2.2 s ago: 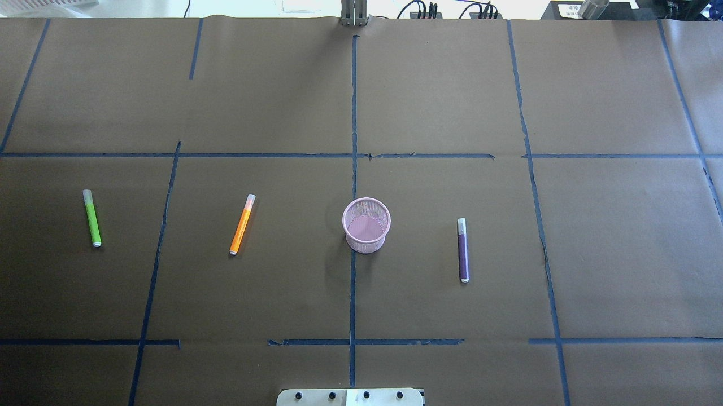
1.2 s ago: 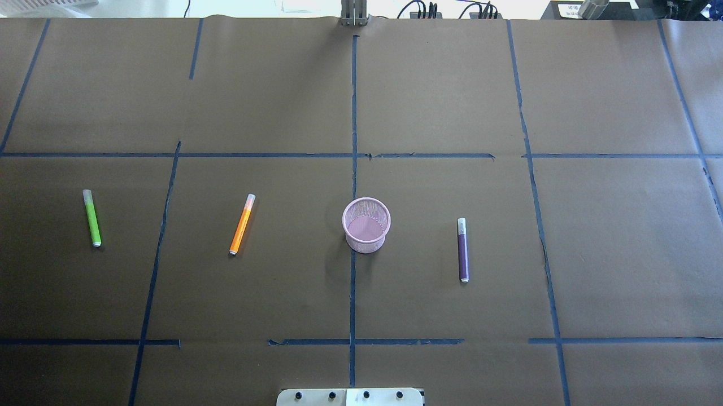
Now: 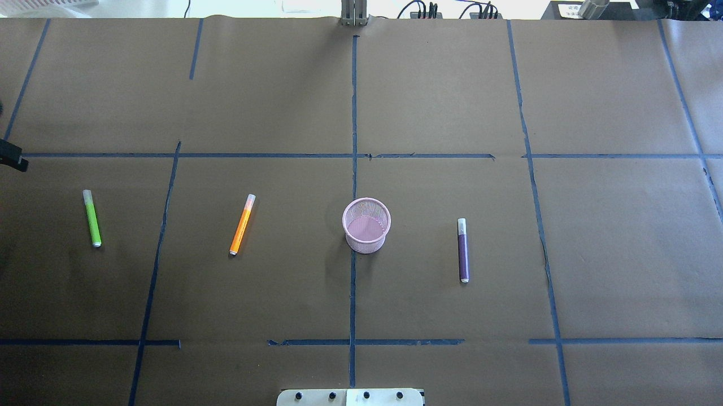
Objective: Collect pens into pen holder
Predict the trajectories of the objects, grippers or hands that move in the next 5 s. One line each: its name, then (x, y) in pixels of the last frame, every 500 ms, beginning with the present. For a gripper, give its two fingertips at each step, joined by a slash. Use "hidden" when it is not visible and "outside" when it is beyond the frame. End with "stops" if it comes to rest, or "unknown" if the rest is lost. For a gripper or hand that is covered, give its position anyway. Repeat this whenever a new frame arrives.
green pen: (93, 219) (93, 219) (93, 219) (93, 219) (93, 219) (96, 216) (107, 206) (118, 195) (213, 149) (305, 141) (349, 173)
robot's left gripper: outside/(20, 167) (38, 197)/(81, 193) (69, 210)/(103, 205) (83, 207)/(108, 203) (85, 207)/(104, 204) (85, 208)/(102, 205) (97, 201)/(104, 200) (137, 158)/(144, 158) (215, 117)/(223, 118) (304, 123)/(312, 125) (347, 158)/(356, 160)

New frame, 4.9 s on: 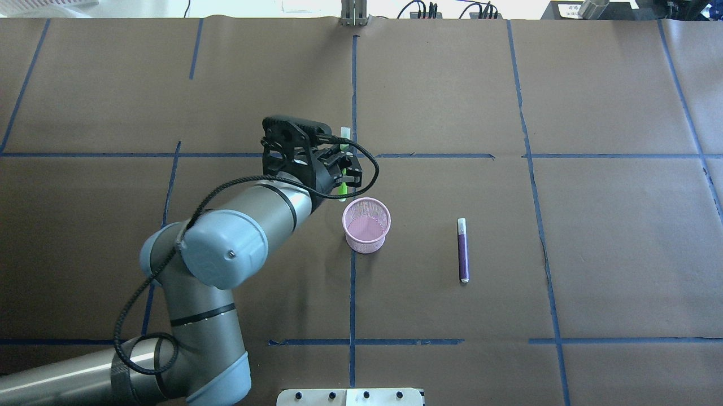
green pen: (345, 165) (360, 194) (365, 204) (369, 220) stops
robot's left gripper: (339, 149)/(347, 151) (356, 178)/(364, 180) (360, 188)/(378, 192) (354, 186)/(396, 196) (332, 190)/(377, 201) (269, 197)/(314, 203) (211, 191)/(258, 191) (185, 187)/(232, 186) stops

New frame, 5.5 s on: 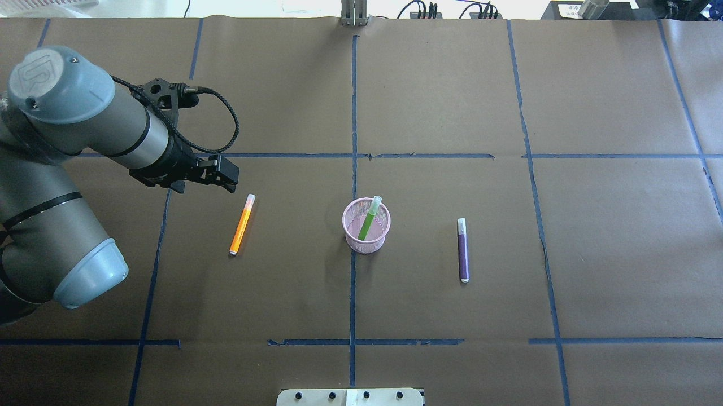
yellow pen: hidden hidden hidden hidden hidden hidden hidden hidden (686, 116) (619, 111) (512, 121)
robot's right gripper: outside outside outside outside outside outside outside outside (704, 121)/(711, 119) (616, 103)/(623, 102) (505, 111)/(512, 112)

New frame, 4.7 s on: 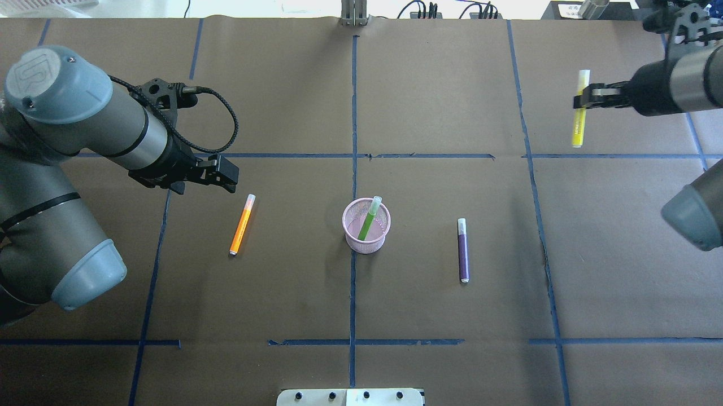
yellow pen: (581, 108) (473, 128) (419, 163) (382, 191) (379, 205) (373, 222) (371, 229) stops
robot's left gripper: (185, 189)/(231, 188) (187, 189)/(234, 188) (188, 189)/(235, 188) (188, 189)/(235, 188) (188, 189)/(235, 188) (189, 189)/(236, 188) (188, 189)/(235, 188) (191, 191)/(237, 191) (207, 199)/(252, 202) (223, 202)/(261, 205) (229, 209)/(260, 212)
robot's right gripper: (573, 103)/(580, 103) (467, 123)/(474, 124) (394, 164)/(402, 165) (380, 184)/(389, 185) (379, 195)/(388, 196) (368, 201)/(386, 204) (351, 201)/(396, 209) (374, 202)/(421, 212) (412, 208)/(460, 215) (433, 202)/(481, 208) (434, 200)/(483, 207)

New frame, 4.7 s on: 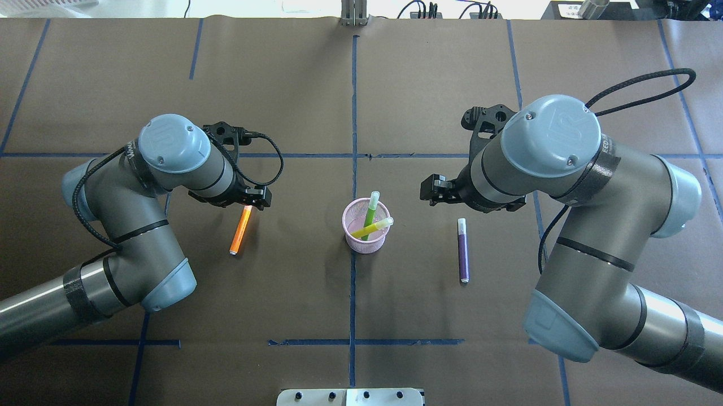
orange pen: (242, 224) (242, 224) (242, 224) (242, 224) (242, 224) (244, 224) (261, 206) (291, 183) (335, 189) (363, 187) (369, 188)
robot's left gripper: (225, 204)/(261, 206) (230, 211)/(259, 214) (237, 213)/(254, 215) (237, 213)/(253, 215) (237, 214)/(252, 216) (242, 214)/(249, 215) (258, 196)/(265, 196) (293, 170)/(301, 171) (337, 182)/(346, 183) (365, 173)/(374, 175) (368, 173)/(377, 176)

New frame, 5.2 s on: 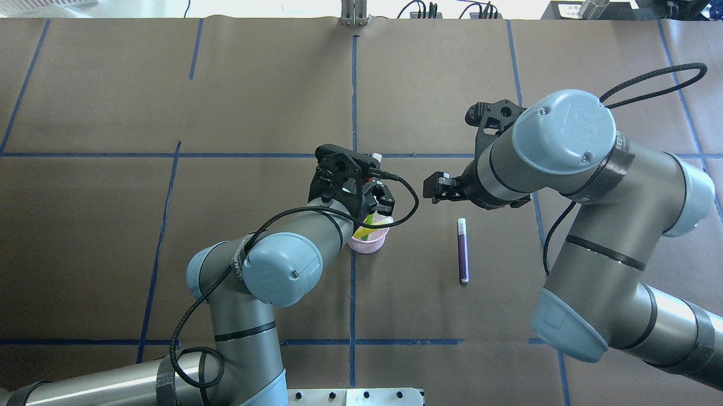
orange pen: (368, 189) (362, 212) stops
robot's left gripper: (368, 175)/(376, 178) (367, 172)/(386, 180) (357, 170)/(401, 189) (337, 158)/(381, 177) (265, 153)/(312, 166) (231, 158)/(280, 168) (225, 161)/(274, 171) (226, 163)/(276, 172) stops
robot's right gripper: (436, 199)/(485, 204) (437, 197)/(486, 203) (438, 195)/(487, 200) (438, 196)/(487, 201) (443, 199)/(492, 203) (444, 213)/(491, 216) (446, 223)/(488, 225) (440, 222)/(478, 224) (445, 227)/(477, 229) (448, 228)/(474, 230) (450, 232)/(474, 233)

